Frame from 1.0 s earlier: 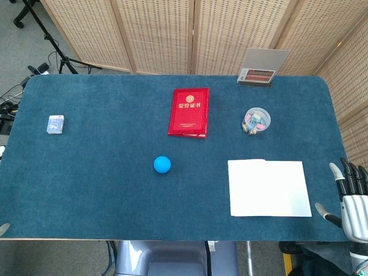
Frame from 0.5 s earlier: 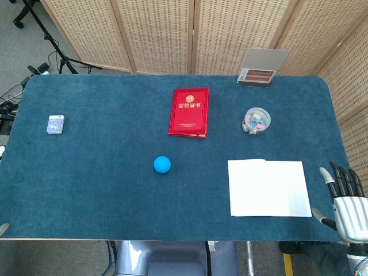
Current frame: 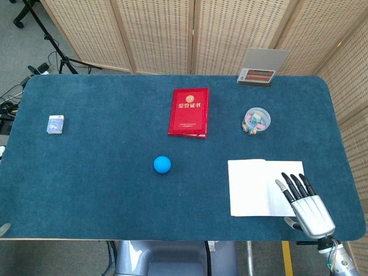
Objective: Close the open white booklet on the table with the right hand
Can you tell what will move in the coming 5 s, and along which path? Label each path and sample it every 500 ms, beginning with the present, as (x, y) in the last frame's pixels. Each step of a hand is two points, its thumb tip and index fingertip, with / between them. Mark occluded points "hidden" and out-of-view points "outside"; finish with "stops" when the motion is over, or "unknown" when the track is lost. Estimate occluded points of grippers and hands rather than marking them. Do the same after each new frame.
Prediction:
white booklet with yellow stripe: (269, 188) (269, 188) (269, 188) (269, 188) (269, 188) (269, 187) (268, 184) (270, 181) (278, 175) (289, 170) (293, 165)
right robot hand: (286, 219)/(277, 181) (263, 218)/(248, 193) (257, 217)/(242, 193) (250, 214)/(235, 195) (251, 212)/(236, 194) (250, 211)/(235, 193) (249, 207)/(236, 191) (252, 201)/(240, 183) (263, 192)/(257, 169) (276, 188)/(275, 164) (286, 185)/(297, 163)

